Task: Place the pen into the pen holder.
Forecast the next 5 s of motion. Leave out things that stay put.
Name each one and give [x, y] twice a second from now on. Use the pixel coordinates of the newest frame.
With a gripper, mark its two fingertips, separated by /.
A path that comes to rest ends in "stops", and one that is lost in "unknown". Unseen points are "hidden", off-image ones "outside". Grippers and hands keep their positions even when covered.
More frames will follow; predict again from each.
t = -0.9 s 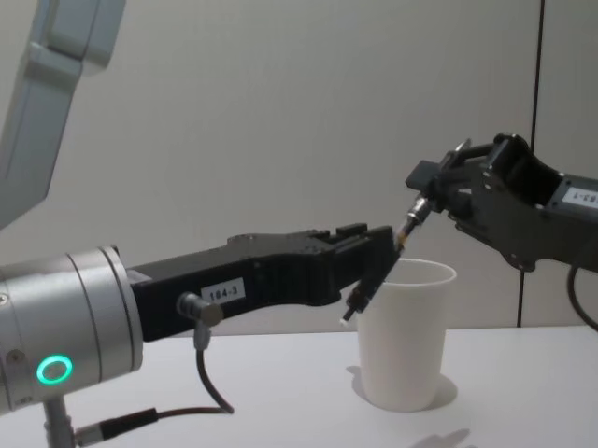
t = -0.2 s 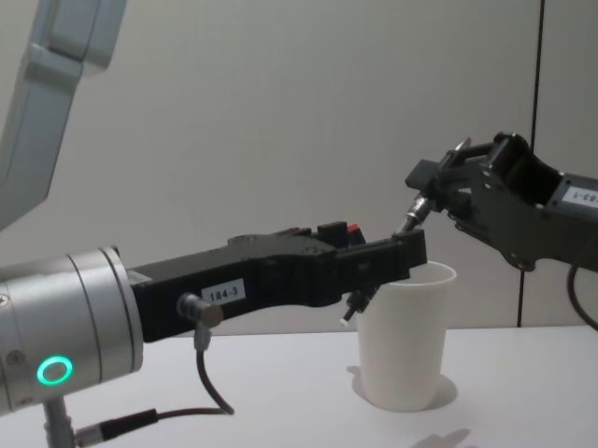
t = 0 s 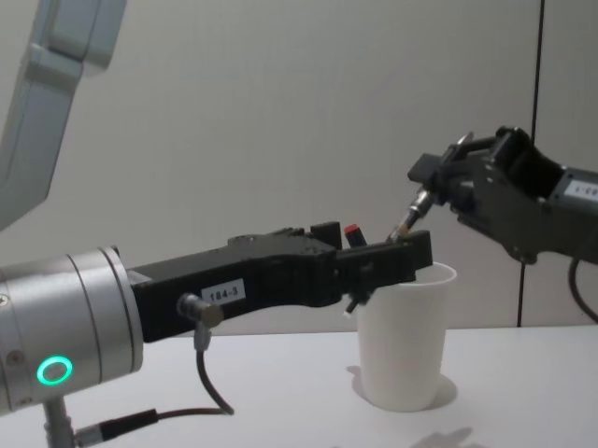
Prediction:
black and silver pen: [408, 224] [465, 172] [491, 117] [450, 152] [409, 188] [416, 244] [424, 301] [425, 313] stops
left gripper: [424, 249]/[333, 237] [424, 249]/[333, 237] [424, 249]/[333, 237] [424, 249]/[333, 237] [424, 249]/[333, 237] [424, 249]/[333, 237] [424, 249]/[333, 237] [424, 249]/[333, 237] [409, 253]/[318, 238] [372, 253]/[283, 233] [334, 245]/[247, 220]
right gripper: [418, 170]/[439, 175] [473, 119]/[494, 124] [491, 68]/[513, 74] [443, 106]/[461, 110] [394, 145]/[409, 147] [383, 167]/[414, 163] [371, 190]/[418, 180] [381, 181]/[441, 170] [398, 183]/[465, 173] [431, 207]/[504, 194] [473, 228]/[553, 215]

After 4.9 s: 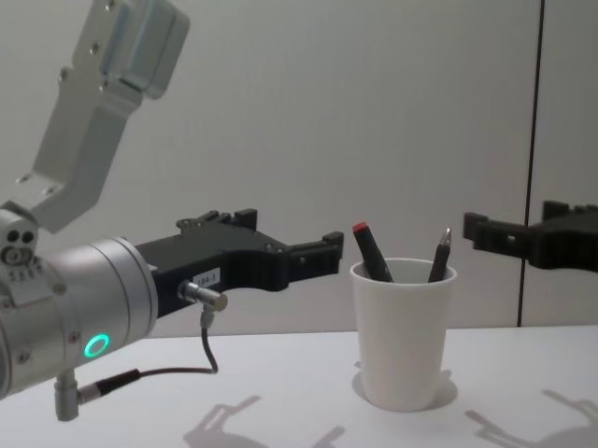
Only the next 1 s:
left gripper: [337, 246]/[250, 222] [321, 239]/[234, 212] [305, 231]/[217, 202]
right gripper: [469, 227]/[548, 214] [488, 235]/[569, 222] [507, 242]/[590, 229]

